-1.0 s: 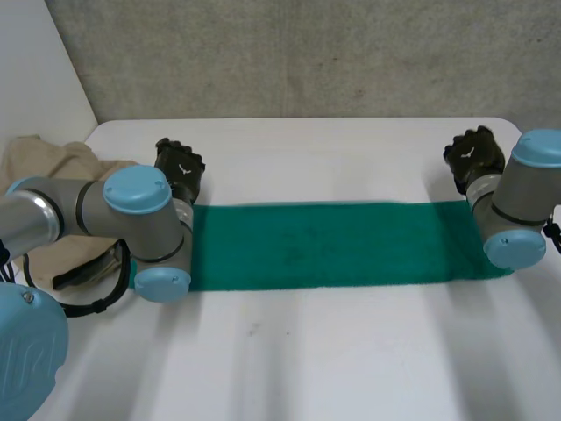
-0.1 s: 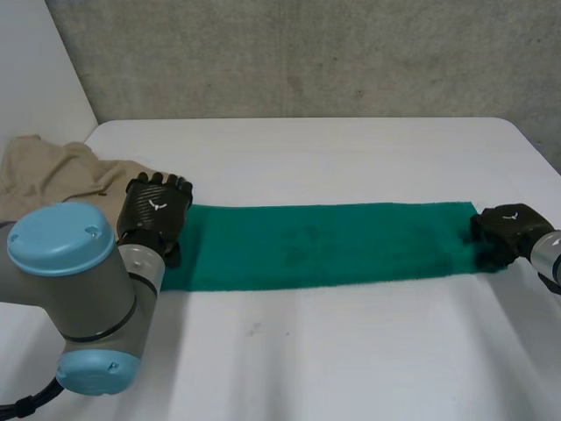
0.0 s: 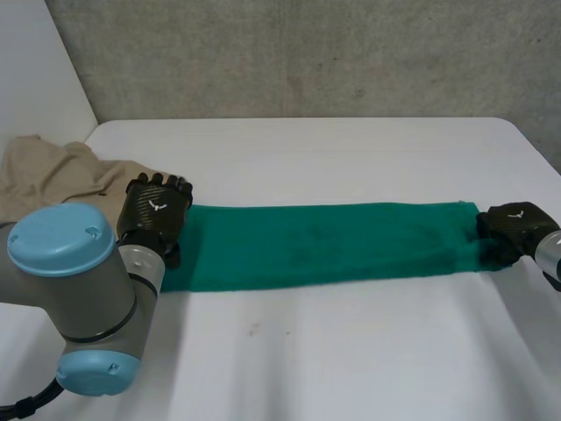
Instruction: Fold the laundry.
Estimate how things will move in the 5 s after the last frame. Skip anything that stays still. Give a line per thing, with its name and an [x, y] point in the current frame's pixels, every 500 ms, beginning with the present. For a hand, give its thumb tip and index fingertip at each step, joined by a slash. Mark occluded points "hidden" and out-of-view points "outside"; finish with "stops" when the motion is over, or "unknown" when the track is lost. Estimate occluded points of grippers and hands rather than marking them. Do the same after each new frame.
green towel: [324, 246] [407, 256] [350, 249] [347, 255] [340, 259] [330, 263] stops
left robot hand: [174, 264]/[188, 185] [169, 261]/[183, 179] [179, 254]/[194, 172] [240, 254]/[263, 179] [249, 254]/[272, 178] [224, 256]/[242, 172] [250, 269]/[267, 187] [289, 290]/[311, 210] [299, 254]/[338, 161] [296, 245]/[338, 151] [292, 245]/[334, 153]
right robot hand: [486, 259]/[481, 233] outside [338, 231]/[309, 203] [400, 280]/[375, 237] [386, 303]/[357, 255] [320, 307]/[282, 263] [339, 291]/[305, 228] [373, 293]/[350, 229] [398, 294]/[378, 221] [382, 310]/[365, 239] [367, 300]/[354, 248]

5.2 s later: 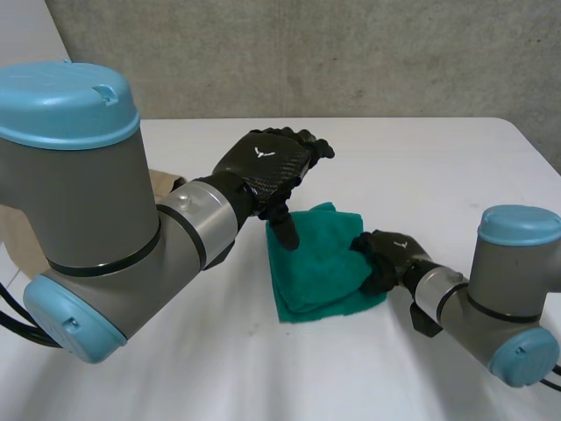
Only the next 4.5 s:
green towel: [326, 262] [406, 233] [486, 203] [535, 186] stops
tan shorts with grey waistband: [82, 209] [82, 209] [82, 209] [82, 209] [82, 209] [82, 209] [82, 209] [82, 209] [104, 210] [140, 212]
left robot hand: [291, 246]/[332, 154] [290, 247]/[330, 157] [288, 247]/[327, 159] [287, 250]/[325, 163] [250, 229]/[279, 142] [147, 202]/[162, 125] [73, 242]/[97, 179] [65, 278]/[96, 226] [128, 254]/[155, 205] [238, 201]/[260, 146]
right robot hand: [365, 289]/[353, 247] [439, 256]/[430, 215] [514, 224]/[508, 183] [558, 204]/[554, 163] outside outside [366, 310]/[321, 231] [368, 324]/[322, 245] [390, 305]/[351, 226] [429, 272]/[399, 195]

